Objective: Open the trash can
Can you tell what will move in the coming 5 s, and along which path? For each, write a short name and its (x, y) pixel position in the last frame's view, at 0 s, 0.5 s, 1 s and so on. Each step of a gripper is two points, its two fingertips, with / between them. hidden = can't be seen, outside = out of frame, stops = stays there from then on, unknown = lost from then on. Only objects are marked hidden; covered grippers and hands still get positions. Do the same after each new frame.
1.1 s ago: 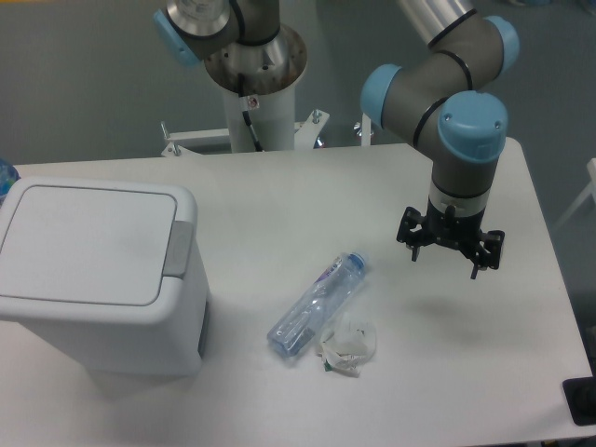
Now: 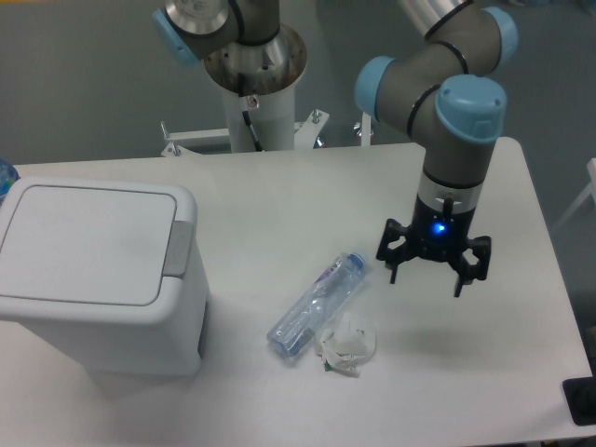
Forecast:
white trash can lid: (88, 245) (88, 245) (88, 245) (88, 245) (88, 245) (88, 245) (88, 245) (86, 242) (80, 237) (20, 211) (13, 220)
gripper: (456, 289)/(398, 276) (392, 315)/(329, 305) (292, 283)/(219, 265) (257, 267)/(187, 247) (263, 274)/(195, 256) (257, 276)/(190, 258) (257, 276)/(190, 258) (256, 278)/(190, 260) (256, 278)/(190, 260) (257, 279)/(190, 261) (260, 283)/(191, 264)

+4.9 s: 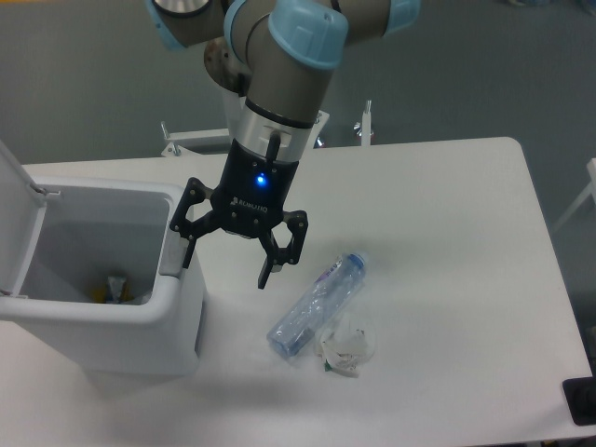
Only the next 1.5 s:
gripper: (259, 281)/(191, 262) (307, 284)/(239, 270) (444, 299)/(382, 295) (486, 295)/(427, 282)

